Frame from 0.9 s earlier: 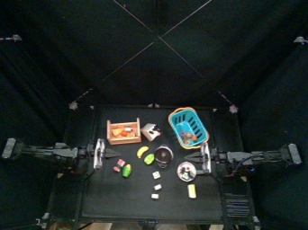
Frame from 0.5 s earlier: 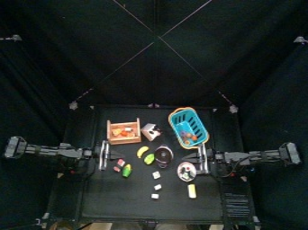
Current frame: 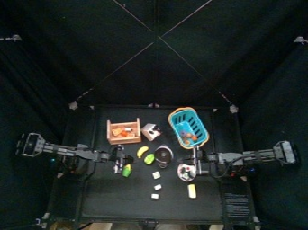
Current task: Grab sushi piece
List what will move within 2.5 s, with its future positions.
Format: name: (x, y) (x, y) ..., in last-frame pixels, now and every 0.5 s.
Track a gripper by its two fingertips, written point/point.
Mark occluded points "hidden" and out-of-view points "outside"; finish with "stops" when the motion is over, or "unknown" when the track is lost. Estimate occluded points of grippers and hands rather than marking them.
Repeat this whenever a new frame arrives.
robot's left gripper: (139, 161)/(138, 167) (148, 166)/(147, 177) (154, 169)/(153, 180) (158, 170)/(157, 181) stops

